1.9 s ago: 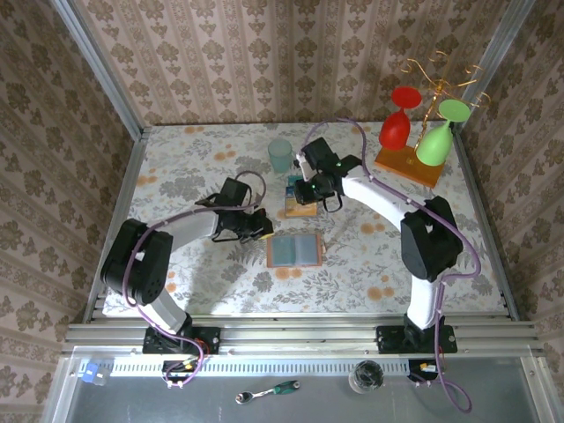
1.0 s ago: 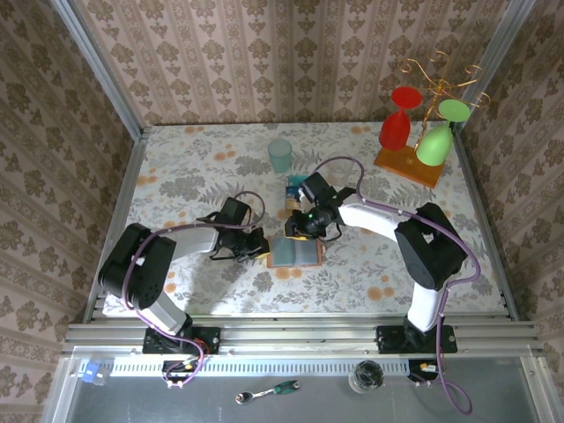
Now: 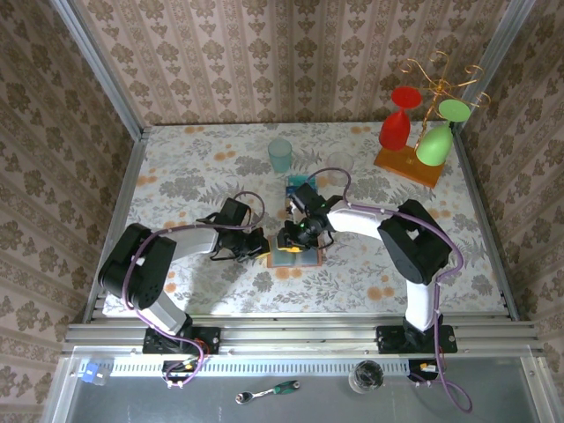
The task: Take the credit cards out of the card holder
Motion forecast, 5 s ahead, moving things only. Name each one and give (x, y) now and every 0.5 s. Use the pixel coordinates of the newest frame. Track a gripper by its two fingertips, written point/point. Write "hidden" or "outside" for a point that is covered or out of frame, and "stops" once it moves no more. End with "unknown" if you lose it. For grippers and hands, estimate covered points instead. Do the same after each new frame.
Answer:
robot's left gripper: (269, 251)/(269, 251) (269, 251)/(269, 251) (269, 251)/(269, 251) (268, 251)/(268, 251) (274, 242)/(276, 241) (279, 246)/(282, 243) (282, 245)/(285, 243) (285, 245)/(288, 243) (295, 240)/(298, 238) (302, 243)/(308, 239) (301, 242)/(310, 238)
robot's right gripper: (280, 248)/(287, 249) (282, 250)/(290, 251) (288, 250)/(296, 251) (292, 249)/(298, 251) (292, 248)/(298, 250) (292, 248)/(298, 250) (292, 248)/(298, 250) (292, 244)/(298, 246) (304, 233)/(310, 235) (311, 233)/(317, 236) (312, 232)/(319, 235)

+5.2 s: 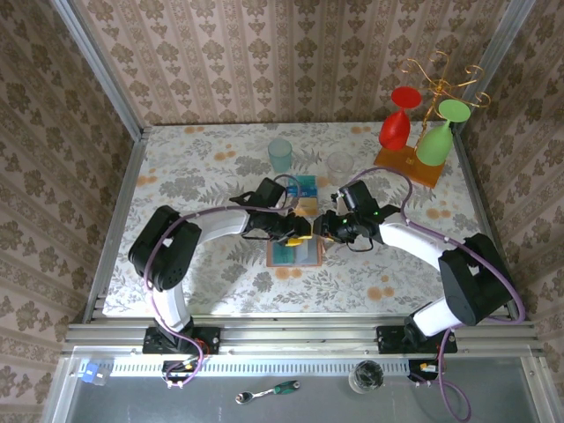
robot's left gripper: (302, 241)/(311, 236) (307, 240)/(314, 236) (298, 236)/(303, 233) (279, 242)/(283, 239) (272, 246)/(273, 246) (271, 249)/(271, 249) (270, 251)/(270, 251) (270, 251)/(270, 251) (270, 248)/(270, 248) (277, 247)/(278, 247) (277, 250)/(277, 250)
robot's right gripper: (313, 231)/(320, 234) (316, 232)/(322, 234) (309, 236)/(314, 238) (293, 240)/(298, 242) (287, 244)/(293, 245) (285, 243)/(290, 245) (284, 245)/(289, 247) (287, 247)/(293, 248) (289, 246)/(295, 248) stops

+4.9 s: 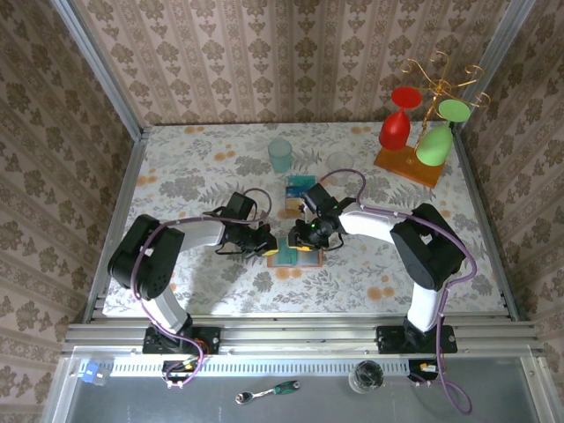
teal credit card: (286, 250) (286, 251) (286, 251) (287, 251) (291, 250) (297, 249) (299, 251) (299, 251) (299, 252) (299, 252) (301, 245)
robot's right gripper: (291, 245)/(298, 247) (292, 248)/(299, 250) (291, 248)/(296, 249) (292, 246)/(295, 247) (298, 245)/(299, 245) (304, 245)/(305, 245) (306, 246)/(307, 246) (301, 247)/(304, 248) (300, 250)/(303, 251) (301, 250)/(302, 251) (304, 242)/(304, 242)

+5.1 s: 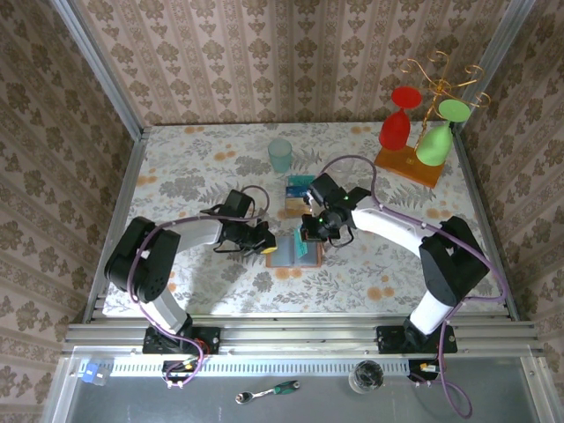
teal credit card: (301, 242) (306, 229) (310, 216) (306, 189) (303, 181) stops
robot's left gripper: (276, 247)/(276, 247) (272, 242)/(272, 242) (269, 240)/(269, 240) (265, 240)/(265, 240) (263, 239)/(263, 239) (261, 238)/(261, 237) (261, 237)/(262, 237) (263, 240)/(263, 240) (217, 230)/(241, 224) (166, 217)/(197, 209) (157, 215)/(187, 210)
robot's right gripper: (304, 239)/(304, 239) (309, 227)/(309, 227) (316, 210)/(316, 210) (312, 178)/(312, 178) (307, 174)/(307, 174) (308, 175)/(309, 171) (308, 176)/(310, 171) (303, 195)/(309, 190) (326, 210)/(346, 200) (362, 199)/(394, 194) (377, 194)/(408, 194)

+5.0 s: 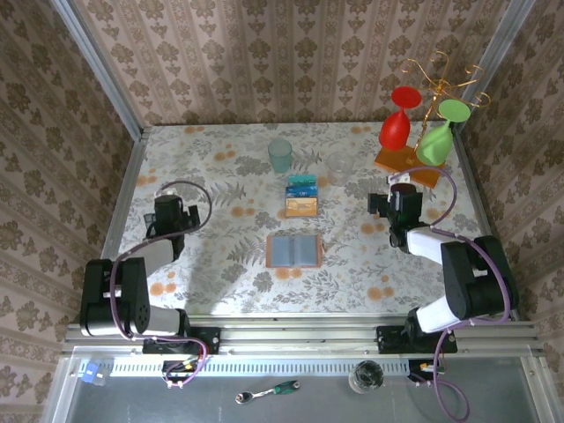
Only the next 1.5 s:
robot's left gripper: (157, 216)/(188, 210) (164, 203)/(194, 200) (171, 201)/(201, 201) (171, 200)/(201, 200)

